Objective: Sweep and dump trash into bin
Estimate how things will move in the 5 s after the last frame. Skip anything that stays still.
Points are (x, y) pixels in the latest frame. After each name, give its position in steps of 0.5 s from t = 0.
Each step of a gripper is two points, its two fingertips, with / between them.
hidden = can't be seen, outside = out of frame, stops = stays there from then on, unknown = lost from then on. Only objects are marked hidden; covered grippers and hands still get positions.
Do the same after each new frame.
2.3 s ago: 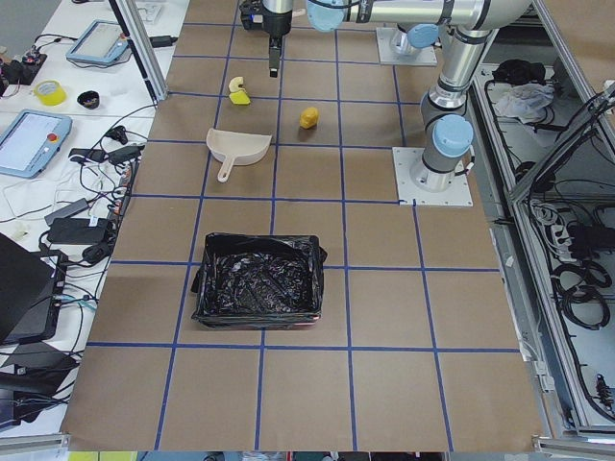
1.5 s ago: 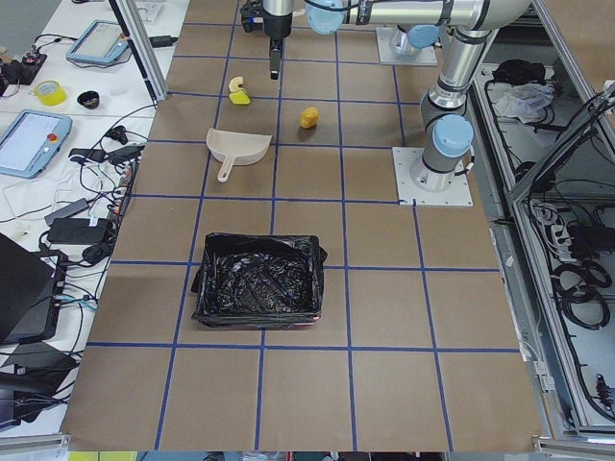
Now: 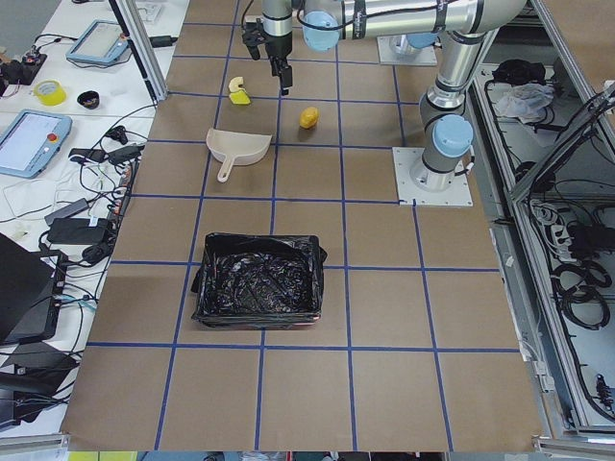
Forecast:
beige dustpan: (237, 151) (237, 151) (237, 151) (237, 151) (237, 151) (237, 151) (237, 151) (237, 151) (237, 151) (236, 149) (230, 137)
left gripper: (276, 78)/(285, 94) (249, 92)/(268, 106) (224, 107)/(250, 117) (217, 126)/(244, 134) (209, 145)/(237, 151) (205, 160)/(233, 164) (209, 165)/(236, 168) (213, 169)/(238, 172) (216, 171)/(235, 174) (218, 170)/(231, 171) (216, 155)/(227, 156)

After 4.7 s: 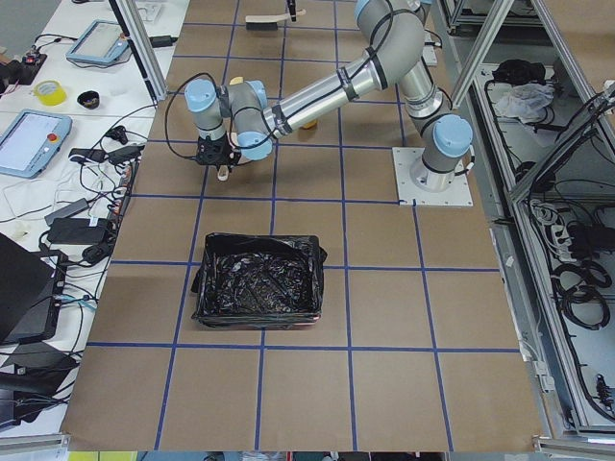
beige dustpan: (235, 148) (226, 130) (232, 124) (240, 121) (248, 117) (248, 116) (247, 115) (248, 114) (250, 112) (251, 110) (255, 110)
hand brush with black bristles: (272, 20) (272, 20) (269, 29) (265, 39) (262, 49) (261, 57) (260, 63) (260, 67) (261, 65) (262, 64) (264, 60)
left gripper: (219, 169)/(230, 170) (214, 146)/(225, 147) (218, 139)/(229, 141) (223, 133)/(234, 136) (228, 128)/(239, 131) (228, 126)/(240, 130) (227, 126)/(239, 129) (227, 126)/(239, 129) (229, 126)/(241, 129) (232, 126)/(243, 129) (236, 127)/(247, 130)
right gripper: (293, 14)/(294, 21) (292, 14)/(293, 20) (289, 24)/(290, 30) (285, 35)/(286, 41) (281, 46)/(282, 52) (280, 52)/(281, 59) (280, 59)/(281, 65) (280, 62)/(281, 69) (281, 61)/(282, 67) (283, 59)/(284, 66) (284, 56)/(285, 62)

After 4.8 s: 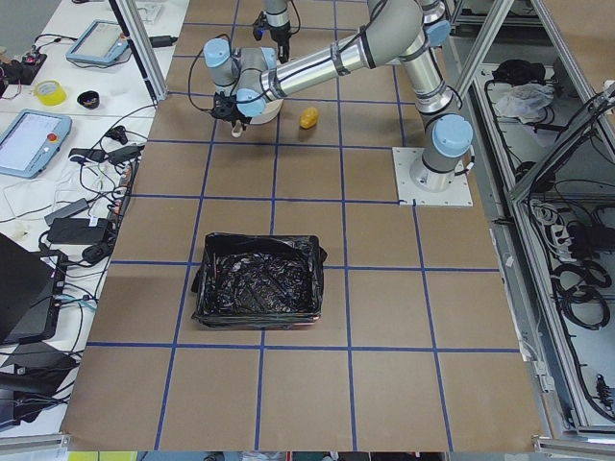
beige dustpan: (253, 109) (259, 112) (266, 116) (273, 120) (295, 135) (294, 150) (297, 150) (303, 144) (304, 140) (305, 138) (306, 135)
hand brush with black bristles: (263, 63) (264, 55) (265, 46) (266, 37) (272, 41) (283, 55) (299, 69) (318, 82) (323, 88) stops
yellow sponge piece: hidden hidden hidden hidden hidden (277, 148) (281, 144) (286, 138) (288, 134) (289, 132) (290, 130)
pale curved food scrap: hidden hidden hidden (271, 110) (294, 125) hidden hidden hidden hidden hidden hidden
left gripper: (234, 126)/(244, 129) (240, 130)/(252, 133) (247, 135)/(259, 138) (254, 139)/(267, 142) (278, 153)/(291, 156) (284, 170)/(296, 171) (289, 169)/(301, 170) (296, 163)/(307, 164) (298, 159)/(309, 160) stops
right gripper: (283, 59)/(284, 65) (285, 50)/(286, 56) (286, 41)/(287, 48) (287, 32)/(288, 39) (295, 35)/(296, 43) (305, 47)/(307, 55) (322, 61)/(324, 69) (341, 75)/(343, 83) (346, 81)/(348, 89) stops

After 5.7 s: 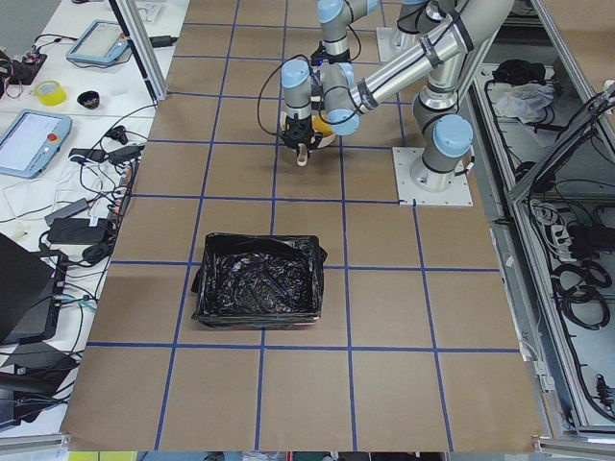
beige dustpan: (307, 133) (301, 124) (294, 124) (284, 137) (274, 149) (266, 166) (262, 190) (258, 220) (255, 262) (257, 285) (259, 301)
hand brush with black bristles: (321, 85) (313, 66) (303, 49) (292, 35) (280, 21) (271, 12) (268, 15) stops
pale curved food scrap: hidden hidden (293, 114) (285, 125) (276, 136) (269, 151) (264, 177) (260, 209) (258, 249) (260, 274) (264, 292)
orange potato-shaped lump: (322, 124) (314, 115) (306, 113) (299, 124) (291, 135) (285, 150) (282, 175) (279, 204) (276, 241) (279, 263) (285, 279)
left gripper: (297, 154)/(308, 156) (288, 146)/(300, 148) (279, 147)/(291, 149) (268, 163)/(281, 165) (257, 179)/(270, 181) (248, 200)/(261, 201) (244, 230)/(258, 232) (241, 266)/(255, 267) (239, 311)/(255, 312) (238, 333)/(255, 334) (238, 345)/(256, 346)
right gripper: (343, 78)/(345, 85) (332, 59)/(334, 66) (321, 41)/(323, 48) (310, 28)/(312, 34) (300, 14)/(301, 20) (291, 6)/(293, 11) (288, 8)/(289, 14) (286, 10)/(287, 17) stops

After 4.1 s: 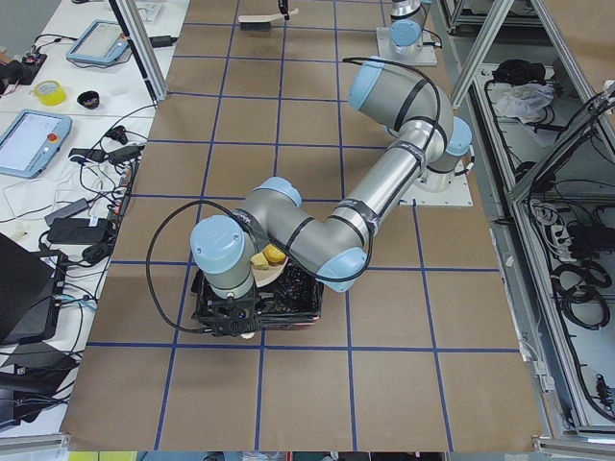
beige dustpan: (255, 274) (257, 290) (260, 305) (260, 312) (256, 310) (253, 307) (252, 289) (252, 265) (252, 241) (241, 190) (226, 169)
yellow sponge piece: hidden hidden hidden hidden hidden (239, 280) (243, 272) (247, 269) (251, 265) stops
pale curved food scrap: (258, 260) (261, 279) (264, 297) (260, 304) (247, 300) (236, 296) (238, 296) stops
orange potato-shaped lump: (275, 252) (281, 268) (286, 284) (287, 286) (283, 274) (278, 262) stops
left gripper: (238, 324)/(255, 325) (238, 336)/(255, 337) (238, 348)/(256, 350) (232, 347)/(251, 350) (220, 332)/(239, 339) (208, 318)/(228, 327) (207, 301)/(226, 311) (206, 281)/(224, 291) (206, 260)/(223, 270) (201, 215)/(218, 223) (199, 197)/(214, 202)

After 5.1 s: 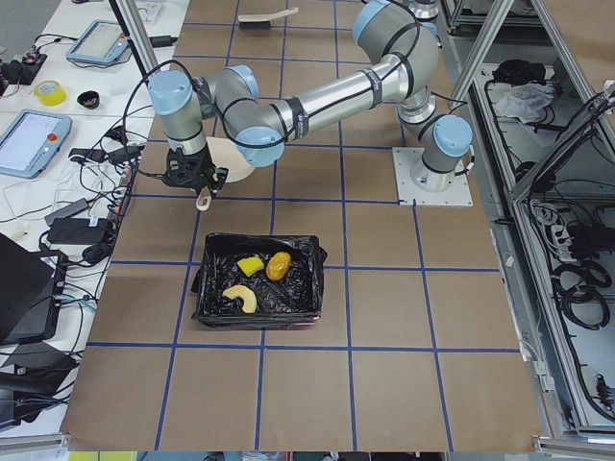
beige dustpan: (223, 165) (227, 160) (231, 155) (234, 150) (238, 152) (241, 154) stops
left gripper: (199, 194)/(213, 198) (202, 187)/(216, 191) (206, 179)/(219, 183) (209, 172)/(222, 176) (217, 173)/(229, 177) (224, 175)/(236, 179) (225, 174)/(239, 178) (216, 166)/(235, 171) (202, 154)/(227, 160) (187, 142)/(220, 149) (203, 113)/(230, 126)

